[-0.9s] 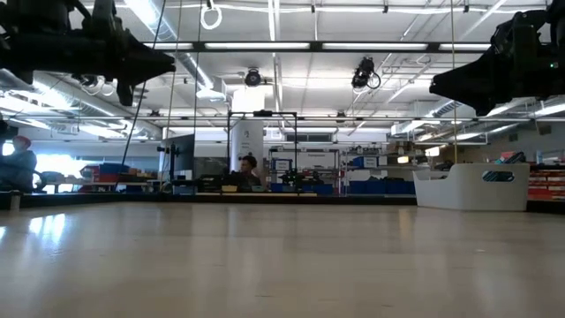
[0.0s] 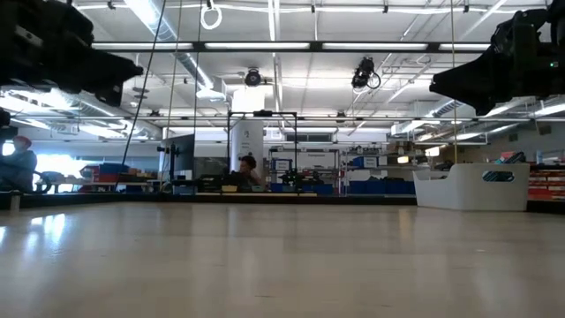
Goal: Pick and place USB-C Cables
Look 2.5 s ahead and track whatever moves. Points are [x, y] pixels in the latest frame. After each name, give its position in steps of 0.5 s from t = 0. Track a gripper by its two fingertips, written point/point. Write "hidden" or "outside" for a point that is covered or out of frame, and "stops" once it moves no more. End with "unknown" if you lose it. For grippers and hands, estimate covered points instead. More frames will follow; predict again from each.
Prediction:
robot's left gripper: [141, 76]/[136, 71] [137, 57]/[129, 51] stops

